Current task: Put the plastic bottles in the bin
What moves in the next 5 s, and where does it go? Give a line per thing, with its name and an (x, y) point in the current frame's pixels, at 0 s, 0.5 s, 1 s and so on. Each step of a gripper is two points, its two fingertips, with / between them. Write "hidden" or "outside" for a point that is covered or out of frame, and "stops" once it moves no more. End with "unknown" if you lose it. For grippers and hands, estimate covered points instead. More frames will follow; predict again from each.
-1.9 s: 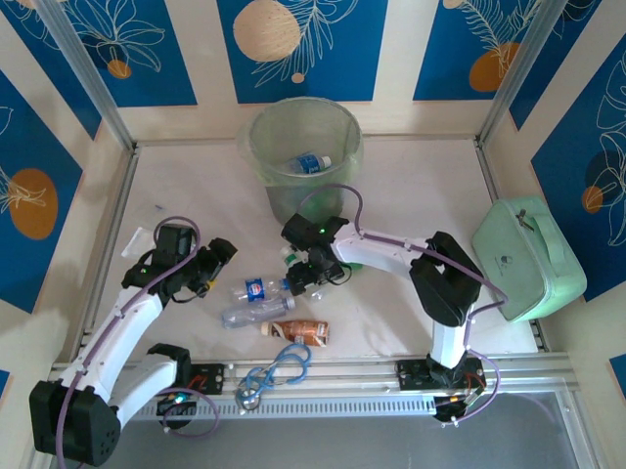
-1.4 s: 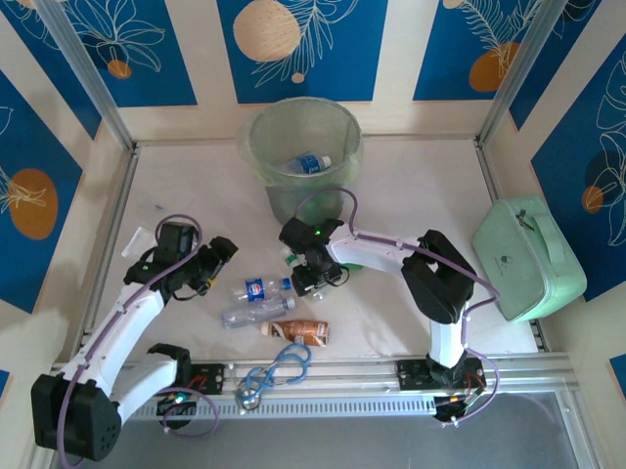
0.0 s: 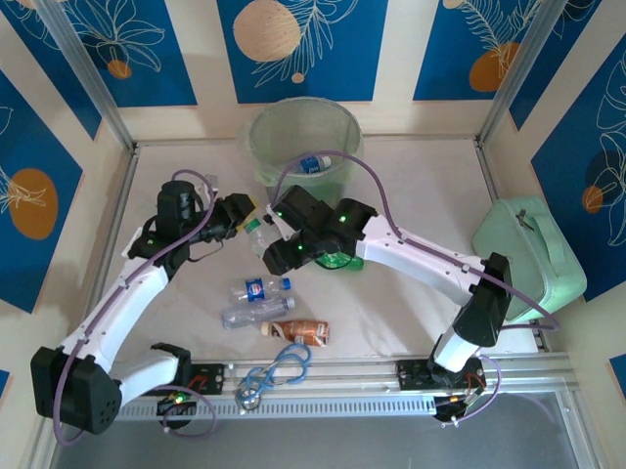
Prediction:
clear bottle with green cap: (268, 247) (269, 209) (265, 179) (260, 168) (262, 164) (281, 152) (300, 140) (306, 142) stops
robot's left gripper: (252, 214)/(257, 205) (239, 187)/(242, 178) (220, 148)/(215, 141) (218, 145)/(212, 138) (218, 146)/(212, 139) (213, 153)/(221, 129) (196, 194)/(220, 174) (196, 212)/(220, 193) (203, 252)/(225, 234) (216, 300)/(235, 276) (221, 303)/(240, 277)
robot's right gripper: (273, 264)/(289, 254) (282, 227)/(315, 222) (280, 180)/(299, 194) (271, 172)/(285, 185) (273, 169)/(283, 178) (295, 141)/(304, 151) (315, 131)/(330, 145) (320, 120)/(339, 137) (301, 161)/(323, 166) (292, 269)/(319, 262) (292, 269)/(321, 263)

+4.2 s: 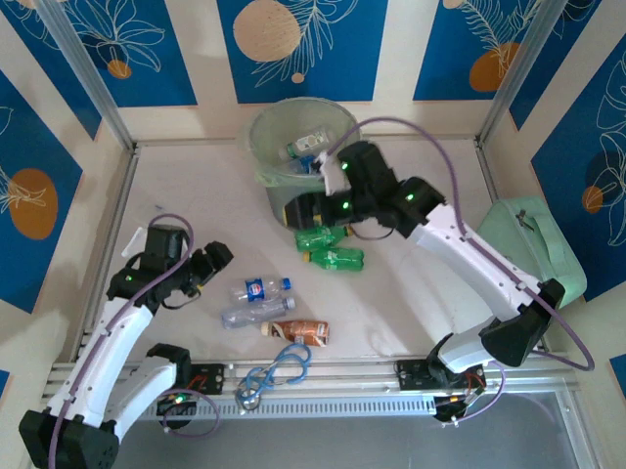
Pepsi bottle with blue cap: (259, 289) (259, 289) (259, 289) (261, 288) (264, 287) (268, 283) (270, 280) (272, 245) (274, 189) (275, 133) (287, 126)
robot's left gripper: (208, 276)/(228, 256) (219, 301)/(238, 276) (222, 304)/(241, 278) (230, 301)/(250, 275) (236, 299)/(254, 272) (239, 291)/(257, 265) (245, 289)/(258, 270) (248, 278)/(260, 262) (242, 237)/(252, 222) (239, 152)/(247, 137) (262, 117)/(272, 102)
robot's right gripper: (288, 215)/(312, 211) (294, 271)/(321, 265) (292, 269)/(321, 263) (292, 268)/(321, 262) (292, 268)/(321, 262) (292, 268)/(321, 262) (292, 267)/(320, 261) (292, 264)/(319, 259) (299, 223)/(324, 221) (325, 197)/(349, 198) (334, 202)/(359, 206)

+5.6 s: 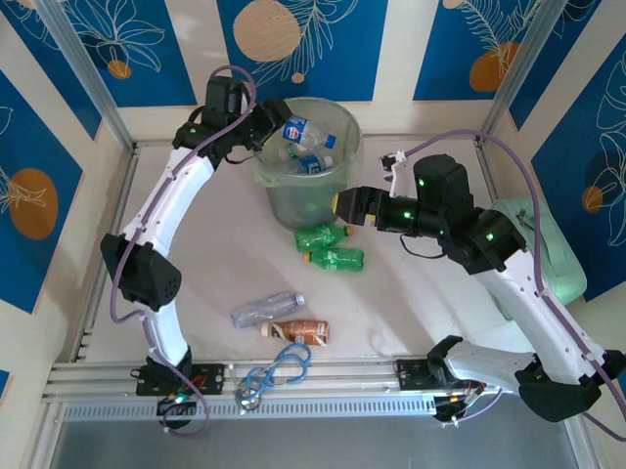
Pepsi bottle with blue cap: (303, 132) (304, 143) (305, 154) (306, 163) stops
clear unlabelled bottle with white cap: (266, 310) (266, 310) (266, 310) (266, 309) (267, 304) (268, 299) (269, 295) (267, 295) (268, 295) (269, 294) (263, 254)
robot's left gripper: (274, 131)/(290, 116) (260, 131)/(284, 111) (212, 186)/(237, 170) (204, 263)/(226, 242) (195, 280)/(215, 256) (196, 278)/(214, 255) (199, 276)/(214, 254) stops
robot's right gripper: (336, 202)/(360, 206) (338, 201)/(362, 205) (297, 238)/(325, 233) (273, 300)/(300, 278) (273, 316)/(293, 285) (269, 313)/(285, 285) (269, 304)/(283, 285) (263, 284)/(283, 265) (268, 312)/(288, 289) (278, 309)/(291, 293) (272, 283)/(286, 271)

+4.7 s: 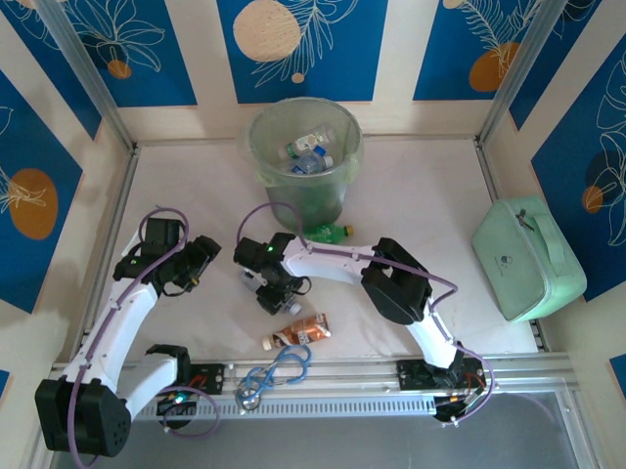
clear unlabelled bottle with white cap: (269, 291) (259, 230) (295, 110) (297, 113) (288, 144) stops
brown coffee bottle: (299, 332) (299, 332) (299, 332) (299, 332) (299, 332) (299, 332) (299, 332) (300, 327) (301, 314) (302, 302) (299, 248)
robot's left gripper: (200, 273)/(215, 252) (200, 272)/(215, 251) (203, 269)/(218, 249) (204, 266)/(219, 247) (204, 266)/(221, 246) (228, 256)/(250, 244) (286, 267)/(312, 284) (310, 302)/(326, 335) (312, 312)/(321, 334) (316, 293)/(326, 310) (283, 181)/(300, 178)
robot's right gripper: (277, 305)/(289, 291) (264, 251)/(279, 241) (285, 135)/(302, 135) (287, 129)/(302, 135) (276, 132)/(297, 145) (292, 124)/(317, 134) (349, 198)/(375, 209) (387, 210)/(409, 231) (391, 210)/(412, 232) (385, 213)/(406, 232) (334, 223)/(356, 227)

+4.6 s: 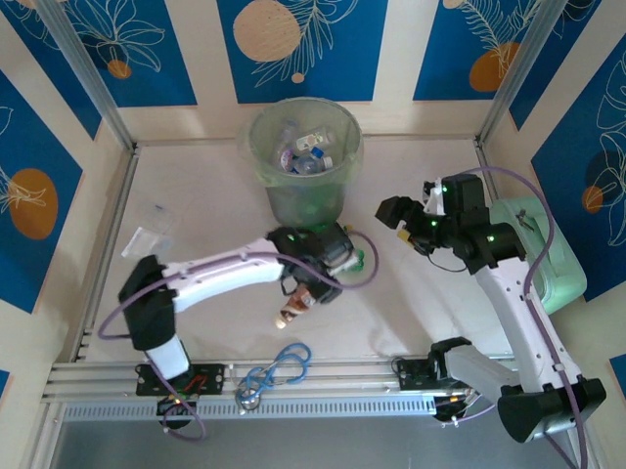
brown coffee bottle: (302, 299) (298, 235) (296, 199) (296, 187) (294, 161) (293, 137) (296, 137) (294, 159) (285, 159) stops
robot's left gripper: (318, 275)/(330, 291) (281, 183)/(294, 175) (288, 183)/(293, 169) (288, 177)/(291, 162) (284, 179)/(288, 153) (216, 168)/(232, 150) (221, 189)/(240, 173) (223, 192)/(242, 177) (226, 197)/(242, 182) stops
robot's right gripper: (379, 215)/(400, 232) (323, 228)/(343, 229) (306, 222)/(327, 218) (309, 224)/(329, 221) (307, 218)/(316, 216) (307, 160)/(317, 161) (294, 151)/(312, 152) (303, 148)/(329, 146) (299, 145)/(311, 145) (271, 150)/(281, 150) (265, 148)/(286, 148)

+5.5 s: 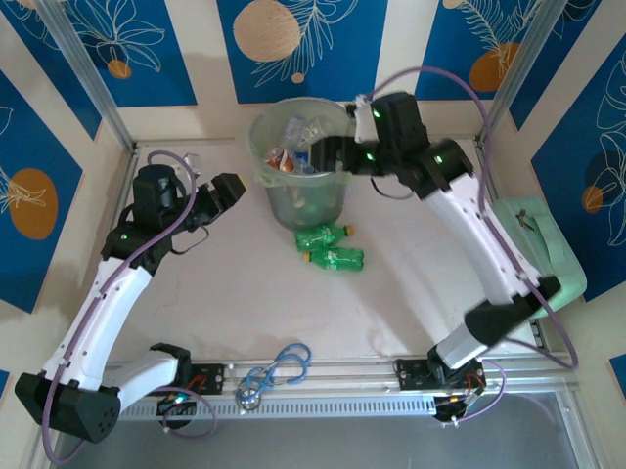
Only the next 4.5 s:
clear unlabelled bottle with white cap: (291, 141) (291, 141) (291, 141) (291, 141) (291, 141) (291, 141) (291, 141) (291, 141) (290, 141) (277, 140)
green bottle with yellow cap: (335, 259) (335, 259) (335, 259) (330, 265) (324, 260) (319, 254) (315, 234) (317, 153) (311, 145) (306, 157)
robot's left gripper: (229, 198)/(245, 184) (235, 201)/(249, 188) (236, 202)/(250, 190) (237, 202)/(250, 190) (237, 203)/(251, 191) (237, 203)/(251, 191) (237, 204)/(251, 192) (248, 230)/(263, 217) (249, 233)/(264, 220) (247, 226)/(263, 214)
robot's right gripper: (315, 155)/(344, 155) (347, 230)/(374, 239) (338, 235)/(364, 241) (323, 256)/(351, 256) (321, 285)/(347, 278) (322, 288)/(339, 282) (306, 237)/(325, 232) (305, 127)/(324, 134) (303, 128)/(327, 142) (323, 120)/(351, 135)

